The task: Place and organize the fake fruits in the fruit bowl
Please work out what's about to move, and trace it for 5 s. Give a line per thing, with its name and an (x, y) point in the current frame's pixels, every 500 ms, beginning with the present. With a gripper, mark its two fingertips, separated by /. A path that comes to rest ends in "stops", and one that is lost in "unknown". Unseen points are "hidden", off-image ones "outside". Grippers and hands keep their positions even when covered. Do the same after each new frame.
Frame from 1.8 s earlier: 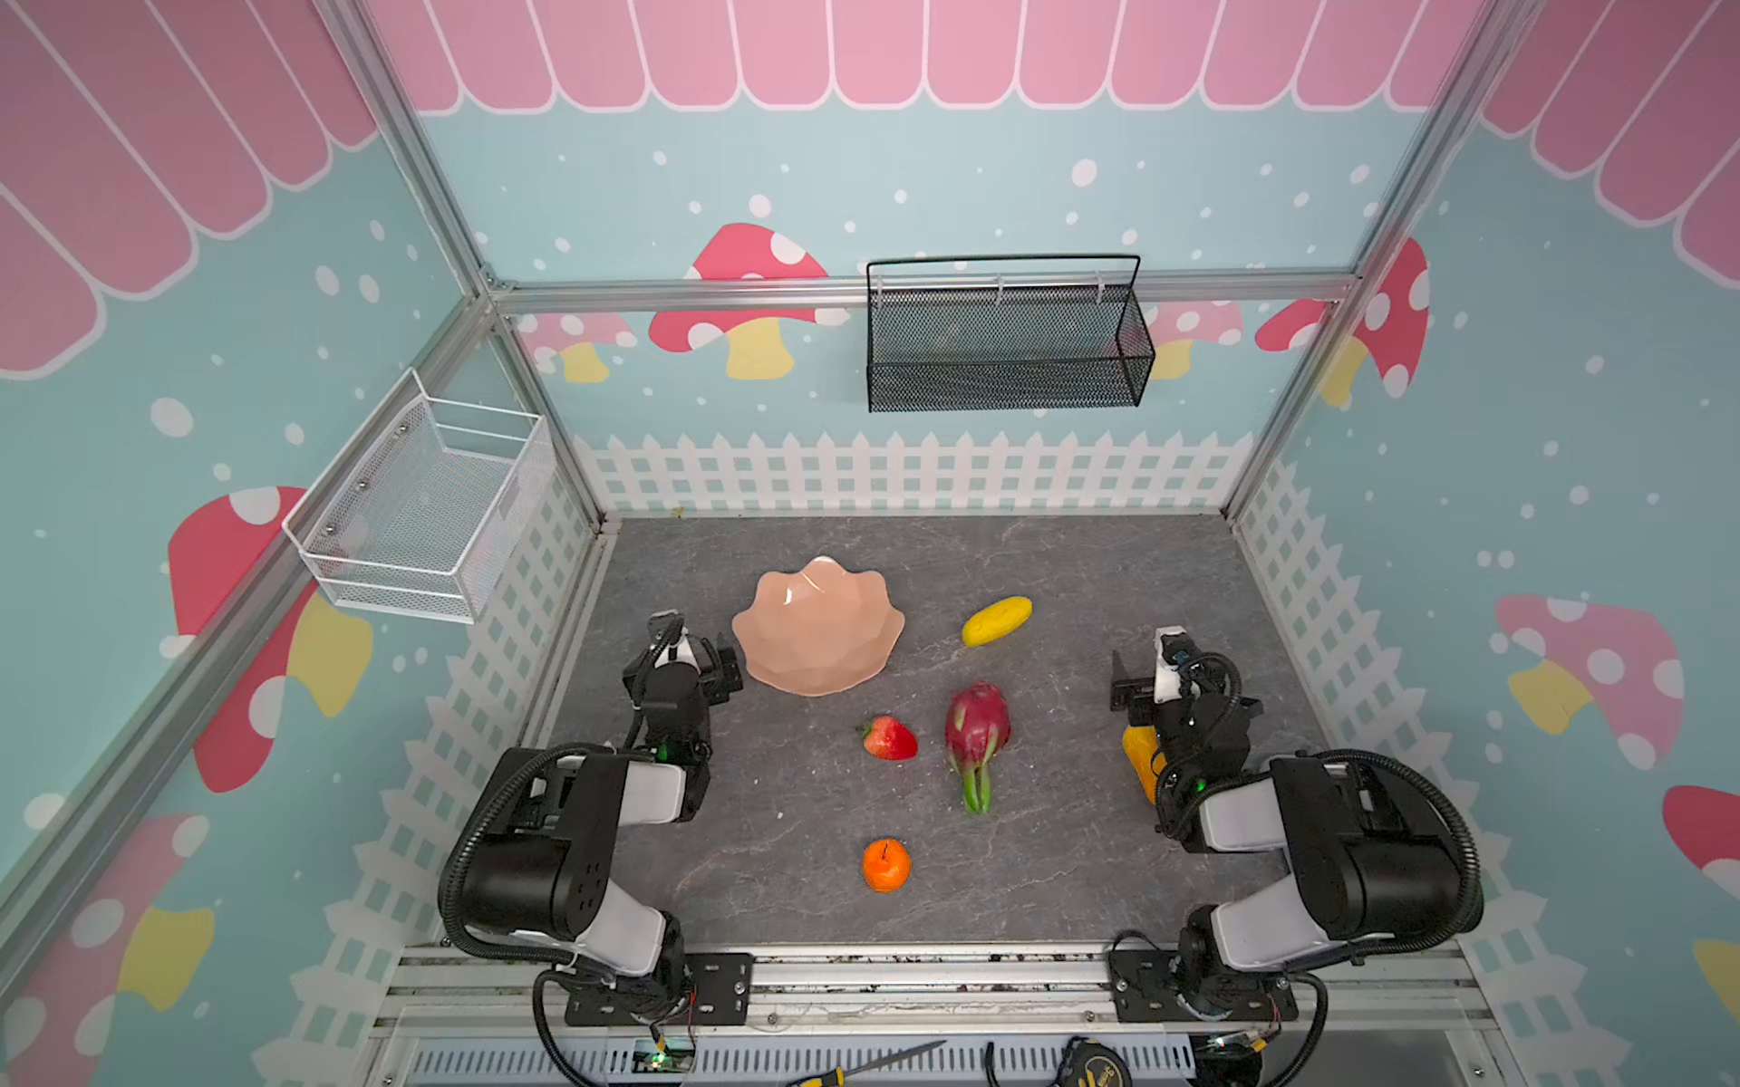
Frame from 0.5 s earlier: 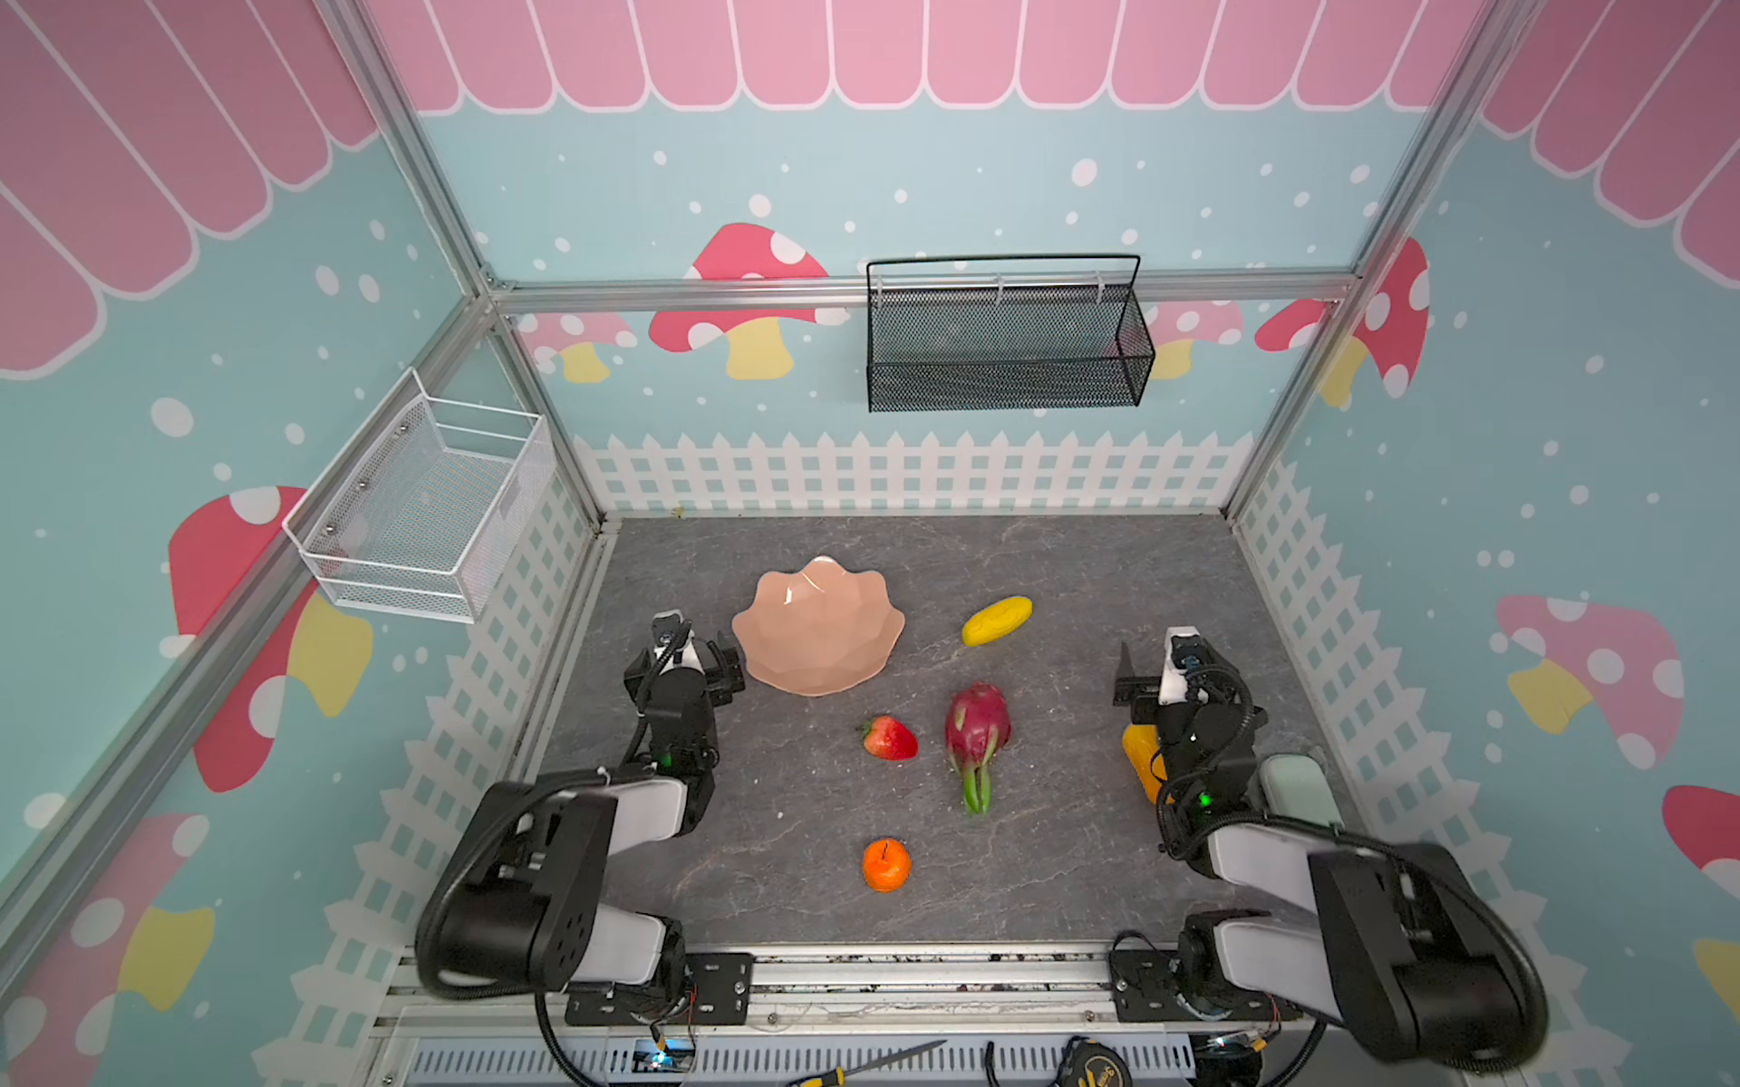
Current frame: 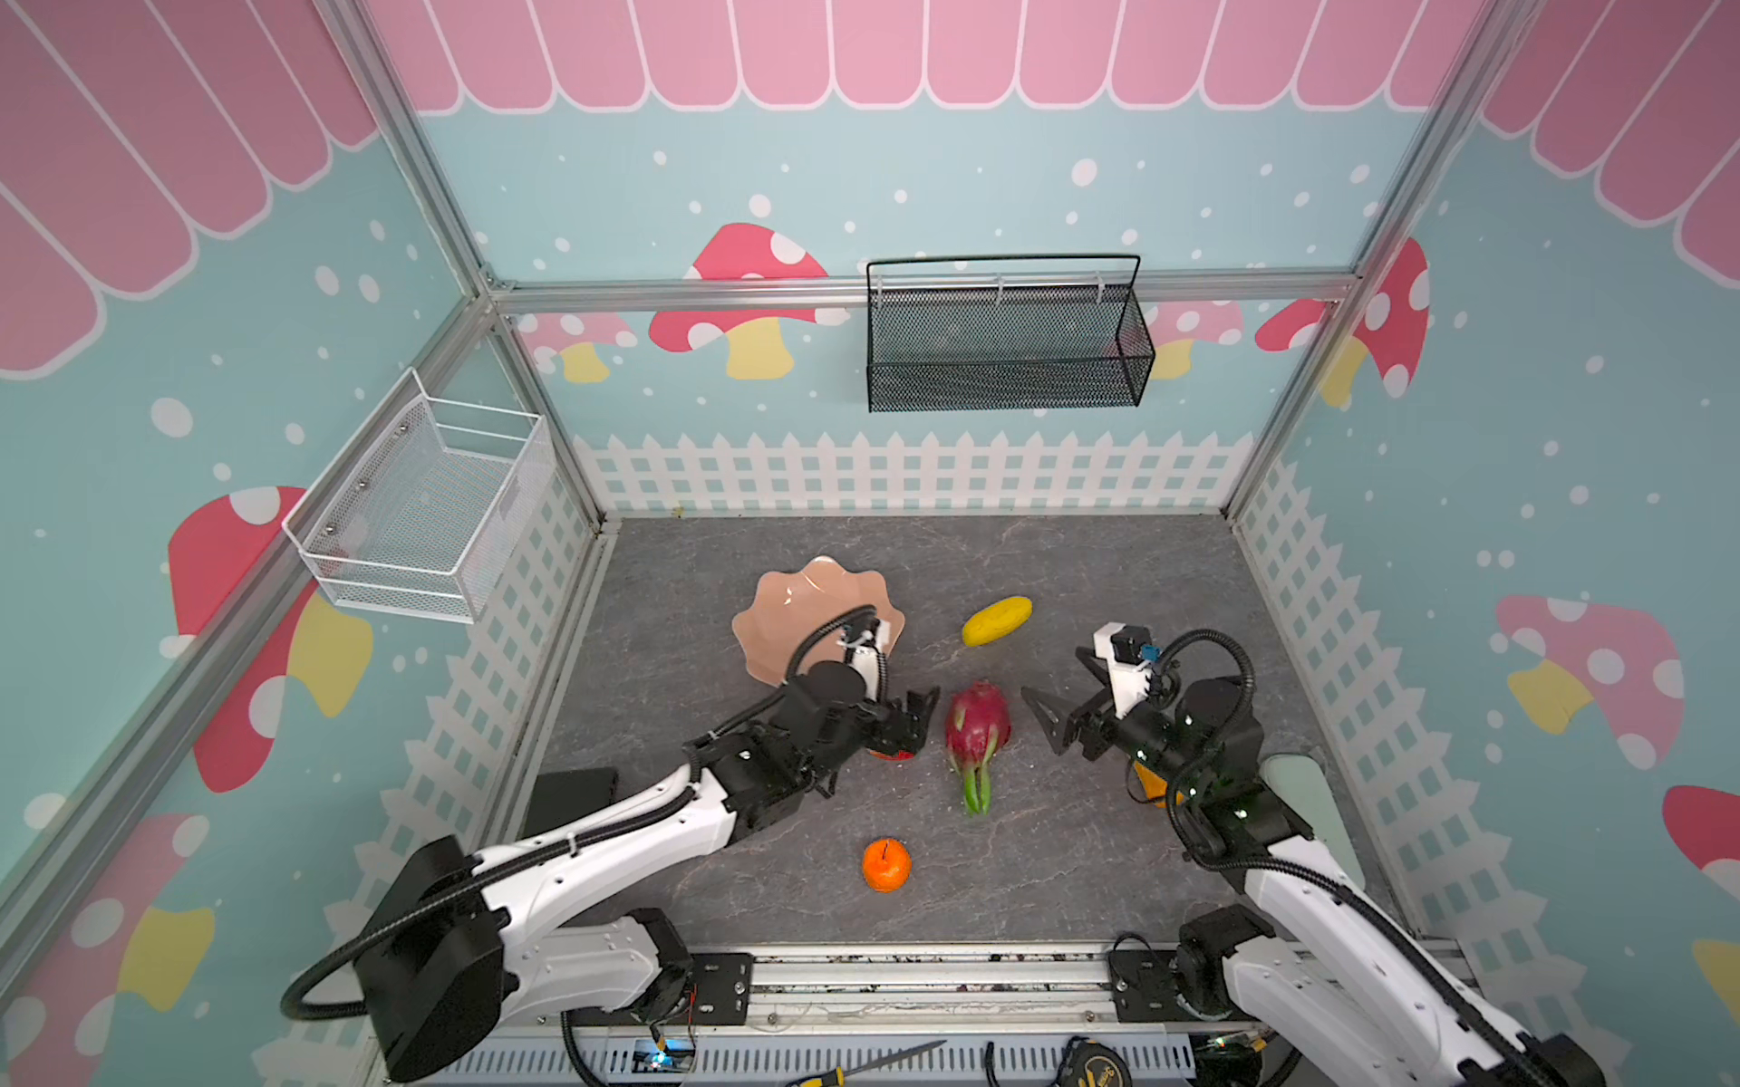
purple dragon fruit with green tip: (976, 739) (976, 739) (976, 739) (939, 692) (864, 634) (832, 630) stops
robot's left gripper: (874, 672)/(935, 691) (938, 713)/(1002, 732) (943, 705)/(1007, 722) (941, 711)/(988, 722) (826, 607)/(875, 606) (802, 611)/(847, 612) (787, 623)/(839, 623) (787, 616)/(845, 617) (904, 574)/(959, 606) (963, 597)/(1006, 627) (977, 592)/(1019, 620)
robot's right gripper: (1023, 688)/(1075, 652) (1029, 791)/(1063, 750) (1031, 803)/(1061, 763) (1024, 791)/(1059, 767) (967, 661)/(1006, 644) (937, 689)/(971, 651) (927, 700)/(956, 658) (928, 696)/(958, 654) (1018, 655)/(1053, 653) (1039, 645)/(1070, 647) (1037, 647)/(1067, 648)

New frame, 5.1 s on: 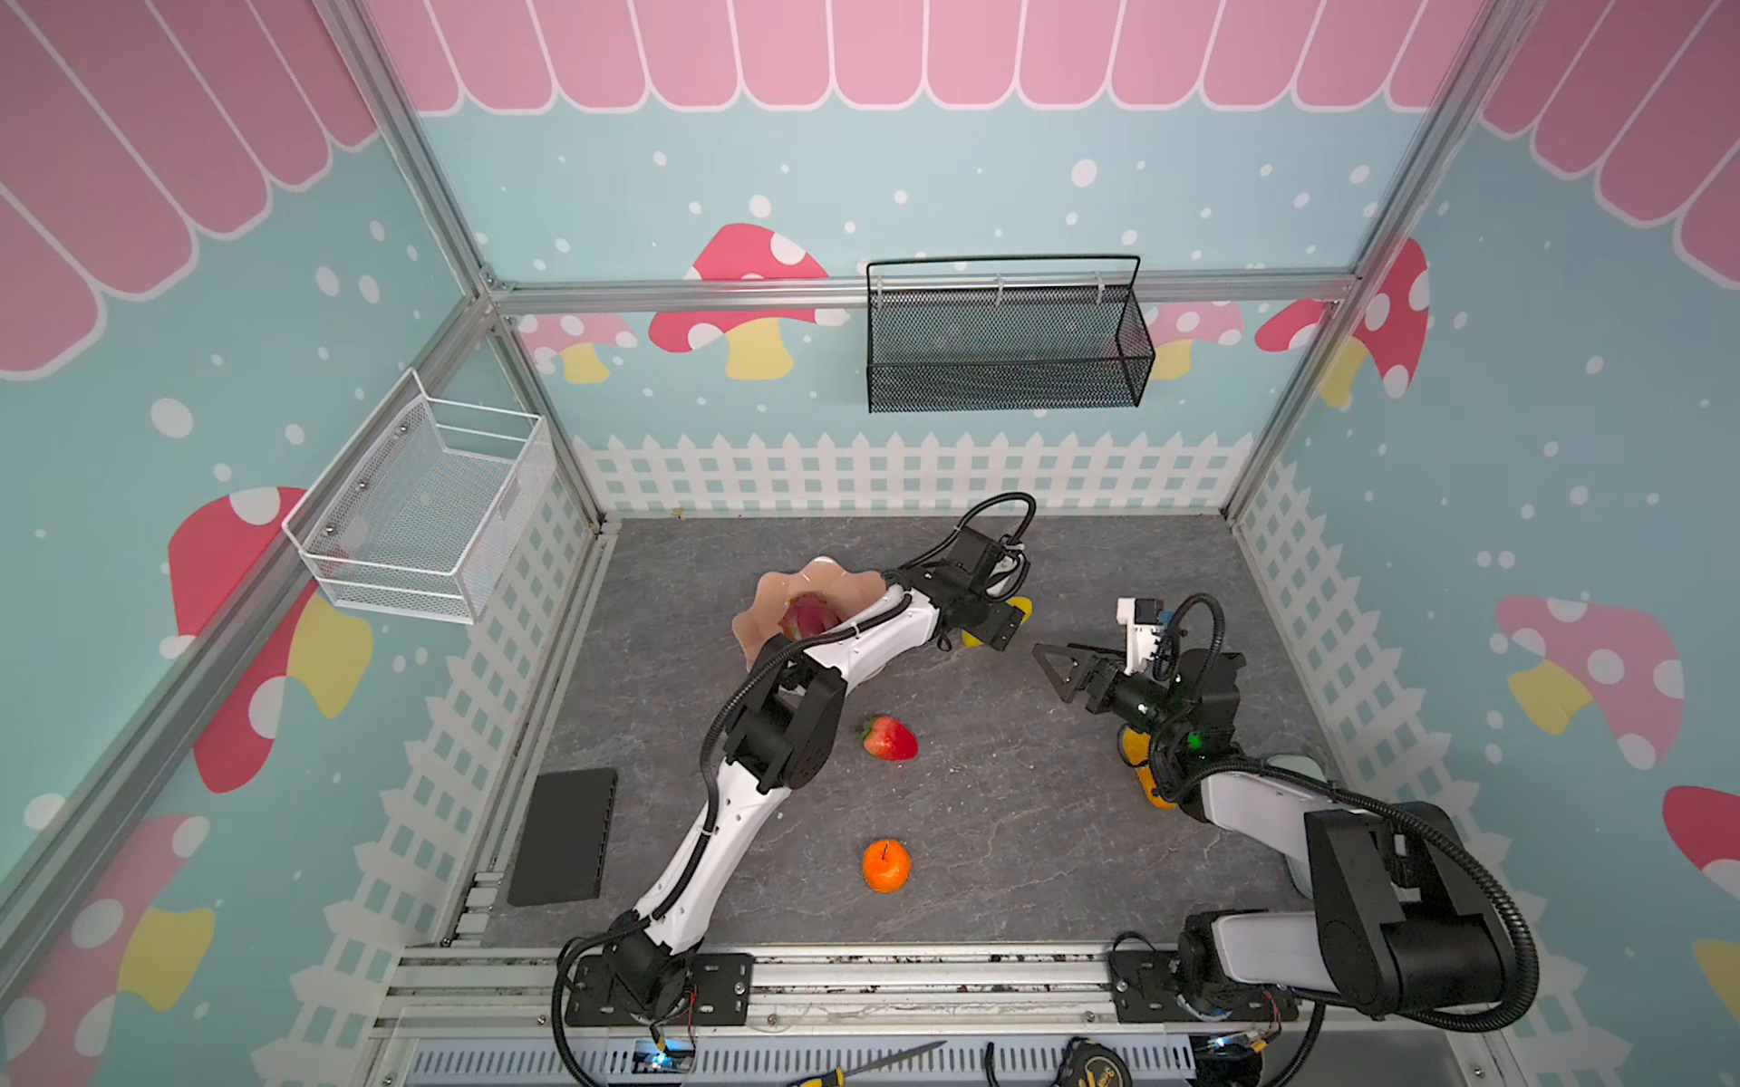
yellow oblong fruit: (998, 620) (996, 620) (971, 615) hidden hidden (772, 639) stops
orange-yellow mango: (1153, 766) (1153, 766) (1153, 766) (1153, 766) (1153, 766) (1153, 766) (1153, 766) (1153, 766) (1153, 770) (1123, 750) (989, 665)
robot's left gripper: (974, 598)/(1016, 626) (976, 612)/(1007, 634) (963, 627)/(981, 639) (783, 615)/(807, 614) (760, 636)/(784, 632) (757, 637)/(784, 630) (749, 627)/(787, 618) (887, 698)/(939, 728) (953, 768)/(1000, 819) (926, 752)/(979, 799) (781, 648)/(847, 654)
robot's right gripper: (1037, 647)/(1067, 648) (1037, 647)/(1067, 648) (1031, 648)/(1061, 644) (940, 692)/(960, 649) (931, 708)/(950, 661) (932, 710)/(952, 664) (935, 694)/(963, 653) (1078, 677)/(1145, 681) (1102, 752)/(1168, 758) (1121, 768)/(1150, 769) (919, 589)/(939, 584)

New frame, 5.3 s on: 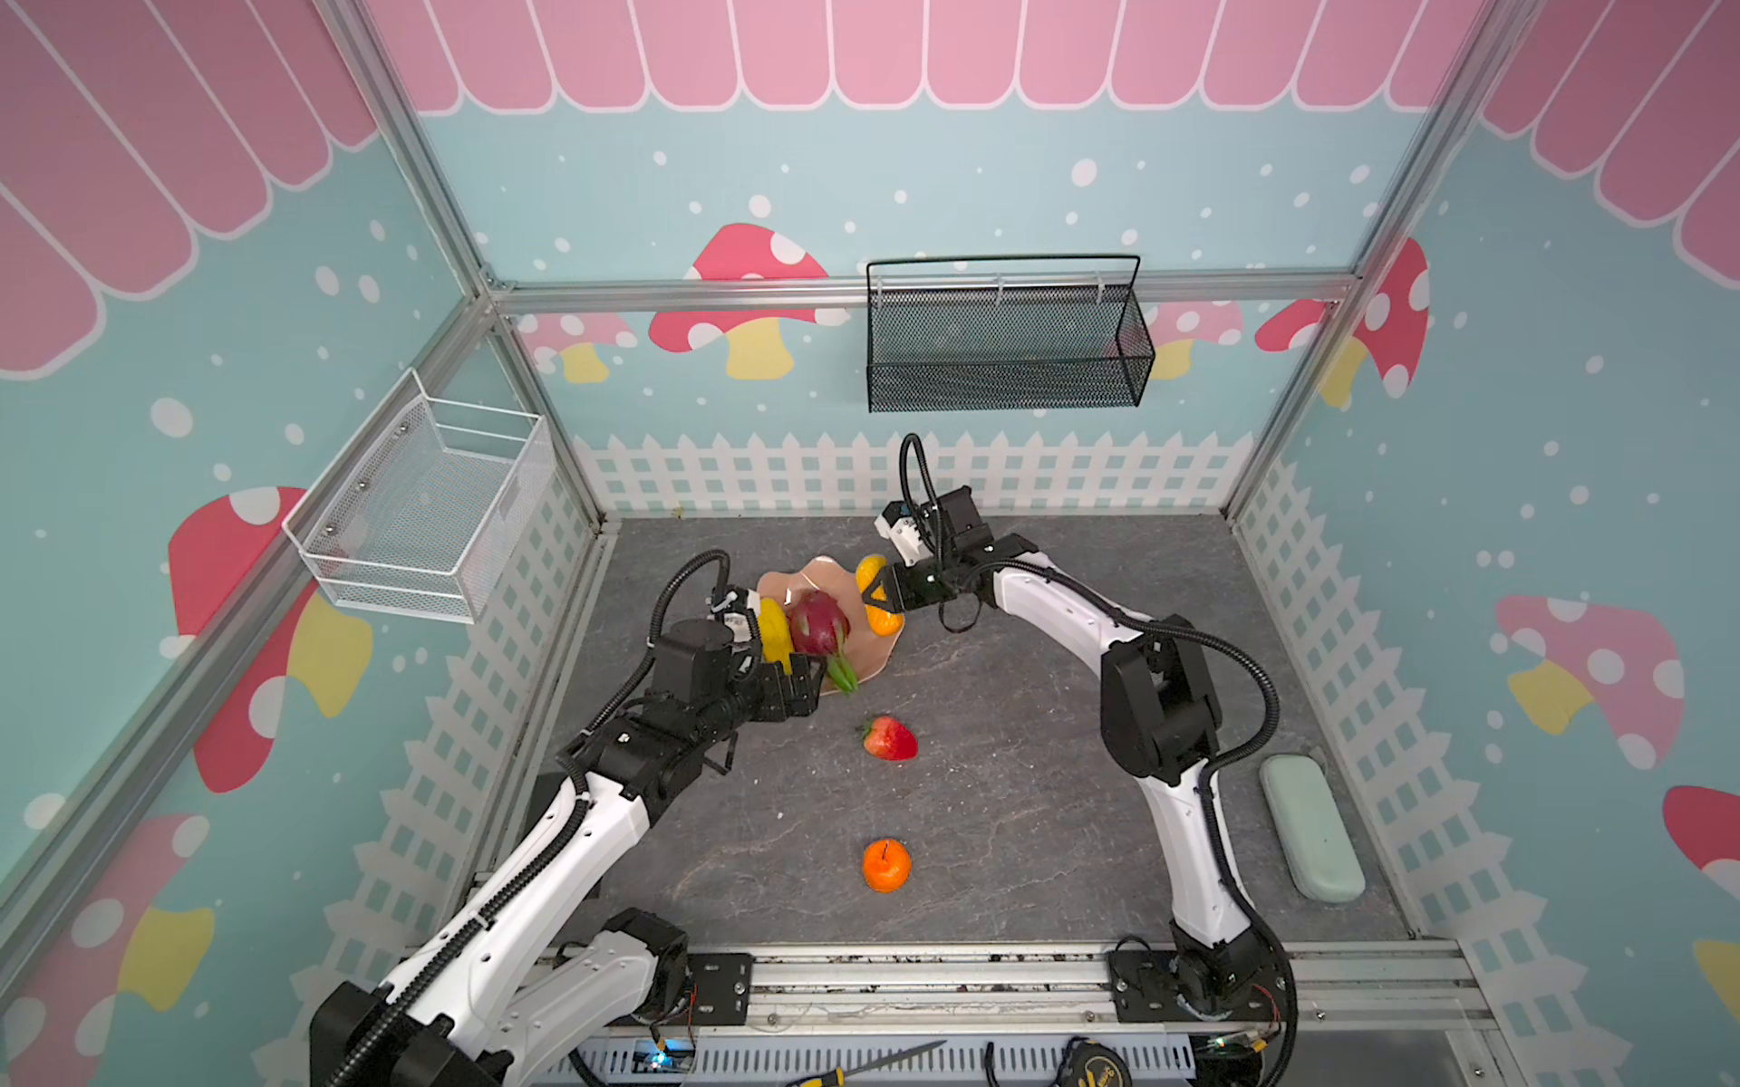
red strawberry: (889, 736) (889, 736) (889, 736) (889, 736) (889, 736) (892, 739) (884, 719) (845, 676) (775, 685) (779, 678) (788, 672)
robot's left gripper: (758, 662)/(823, 662) (757, 663)/(822, 662) (760, 664)/(823, 664) (794, 688)/(856, 692) (849, 733)/(905, 737) (867, 724)/(910, 724) (889, 722)/(913, 722) (806, 648)/(832, 643) (756, 671)/(782, 664) (760, 662)/(785, 656) (758, 657)/(798, 647)
robot's right gripper: (865, 596)/(882, 592) (846, 608)/(865, 603) (843, 614)/(872, 606) (874, 611)/(918, 593) (961, 756)/(1008, 720) (957, 745)/(1002, 704) (954, 745)/(998, 704) (932, 772)/(966, 719) stops

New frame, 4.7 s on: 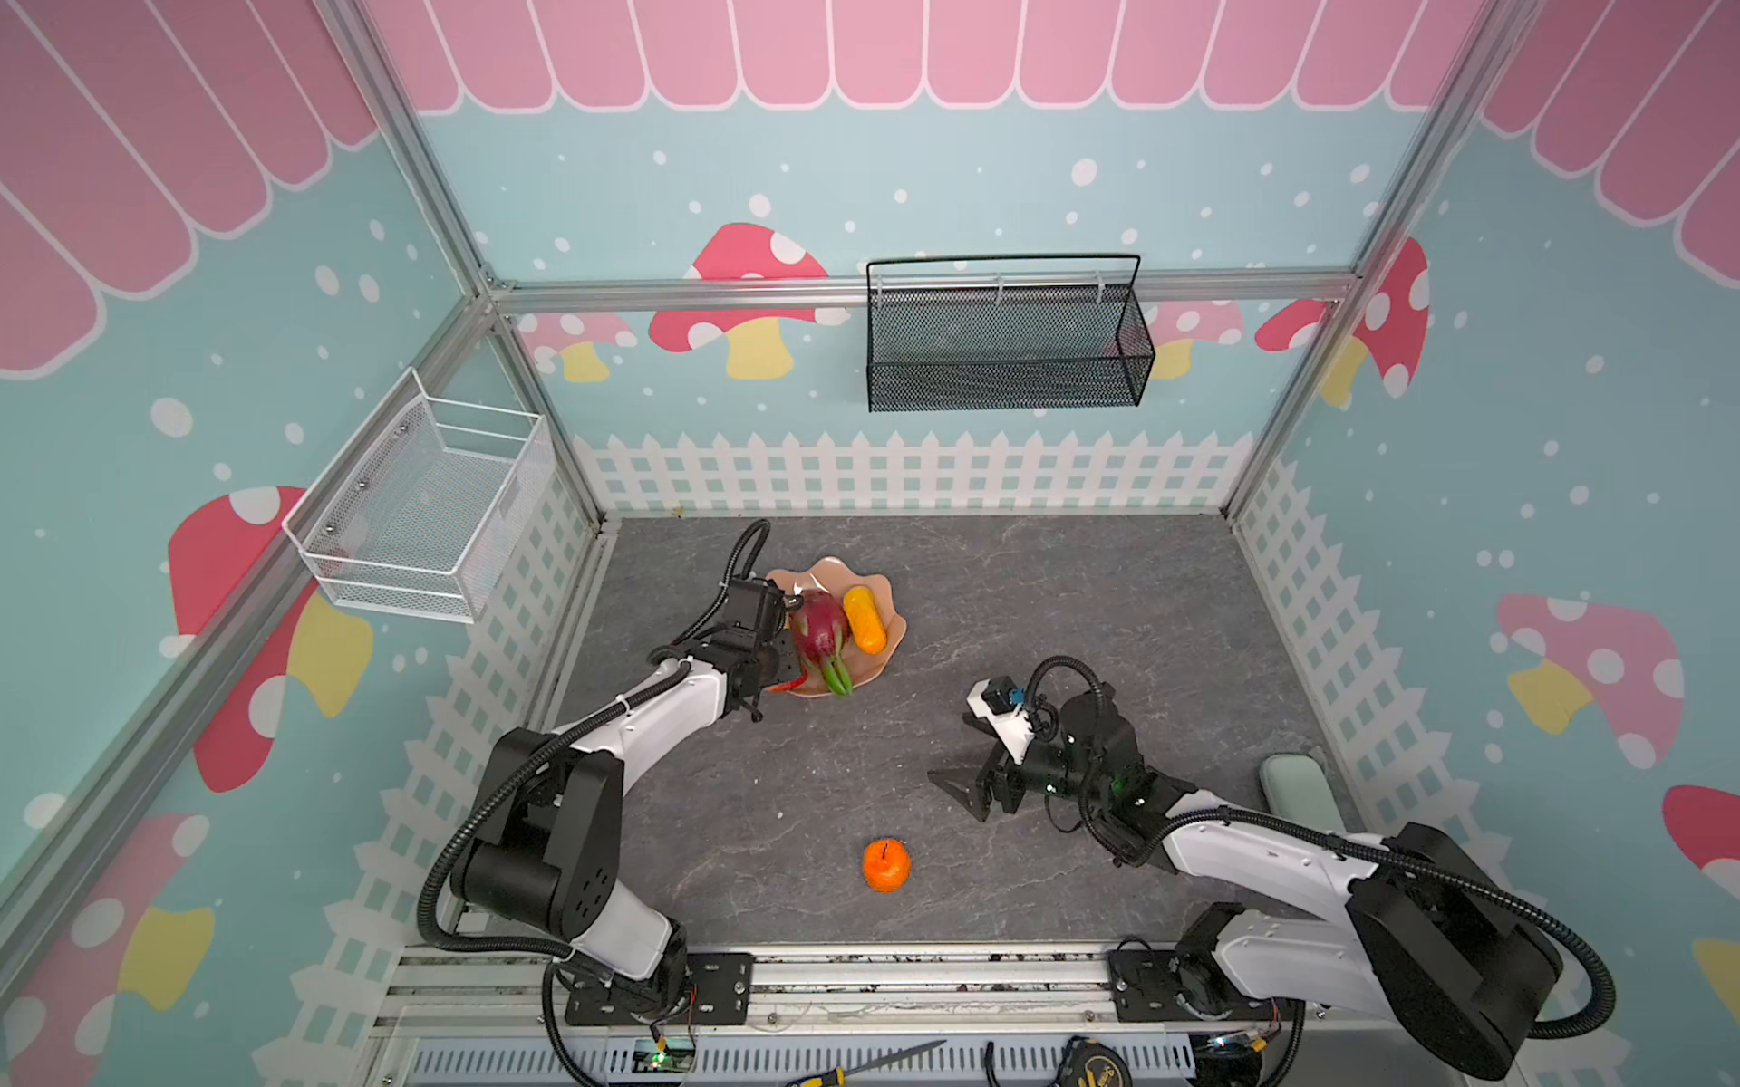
round orange tangerine: (886, 864) (886, 864) (886, 864) (886, 864) (891, 857) (879, 765) (863, 664) stops
robot's left gripper: (762, 659)/(788, 653) (757, 651)/(803, 638) (754, 712)/(818, 702) (788, 820)/(848, 813) (778, 822)/(839, 813) (764, 797)/(829, 788) (764, 723)/(828, 711) (747, 718)/(807, 703) (747, 720)/(808, 706) (687, 708)/(757, 687) (636, 708)/(706, 691)
robot's right gripper: (930, 775)/(963, 721) (930, 775)/(964, 721) (896, 832)/(922, 764) (888, 879)/(918, 811) (873, 879)/(899, 822) (859, 791)/(886, 753) (842, 644)/(875, 621) (837, 659)/(870, 635) (834, 659)/(877, 627) (938, 636)/(1001, 608) (1130, 669)/(1206, 676)

